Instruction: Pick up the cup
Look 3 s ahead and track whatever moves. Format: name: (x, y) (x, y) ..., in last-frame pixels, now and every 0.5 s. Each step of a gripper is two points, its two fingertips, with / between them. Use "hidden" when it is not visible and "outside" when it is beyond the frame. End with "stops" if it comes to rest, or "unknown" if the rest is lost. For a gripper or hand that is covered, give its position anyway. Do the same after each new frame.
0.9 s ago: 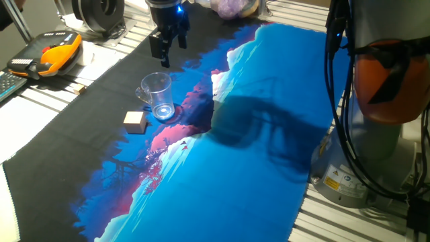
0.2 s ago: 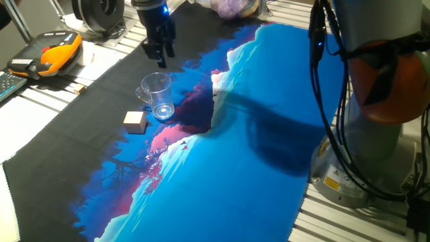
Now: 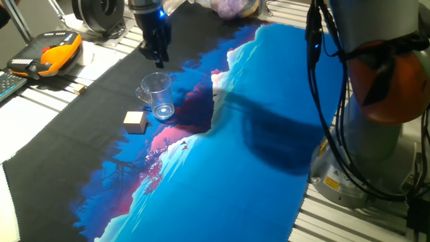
clear plastic cup: (157, 96) (157, 96) (157, 96) (157, 95) (157, 93) (160, 86) (162, 81)
black robot gripper: (160, 67)/(166, 61) (159, 69)/(163, 66) (159, 73)/(162, 70) (158, 76)/(161, 75) (158, 78)/(161, 76) (161, 70)/(164, 69) (163, 65)/(165, 64)

